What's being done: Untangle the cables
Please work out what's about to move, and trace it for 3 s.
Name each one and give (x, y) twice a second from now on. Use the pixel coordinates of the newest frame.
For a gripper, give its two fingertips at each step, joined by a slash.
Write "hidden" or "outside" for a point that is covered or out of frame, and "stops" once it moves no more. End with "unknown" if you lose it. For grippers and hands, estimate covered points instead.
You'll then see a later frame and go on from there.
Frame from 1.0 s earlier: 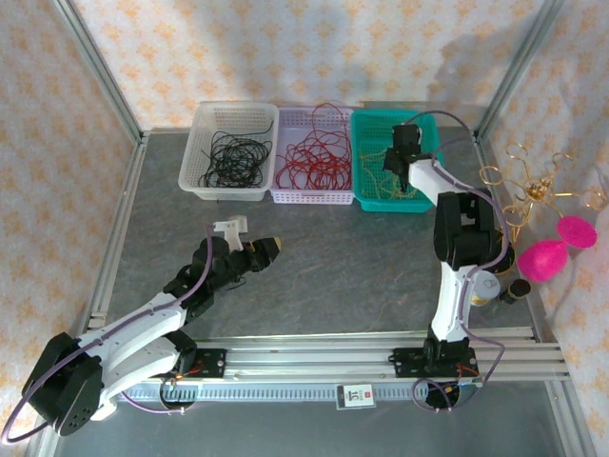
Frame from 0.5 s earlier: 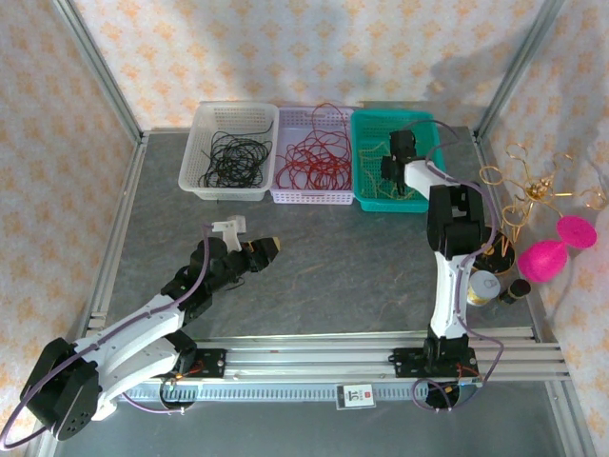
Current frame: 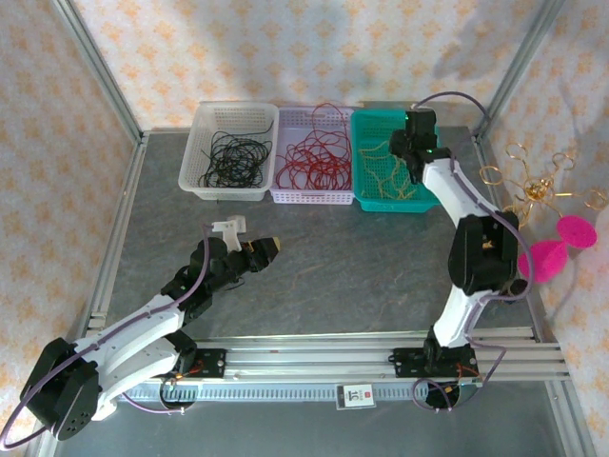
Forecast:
robot's left gripper: (266, 242)/(277, 240) (266, 241)/(277, 240) (248, 237)/(264, 236) (220, 234)/(244, 231) (173, 221)/(207, 211) (173, 216)/(208, 210) (170, 210)/(204, 204)
robot's right gripper: (398, 139)/(414, 142) (407, 182)/(420, 184) (412, 229)/(427, 231) (412, 216)/(430, 217) (408, 206)/(440, 211) stops

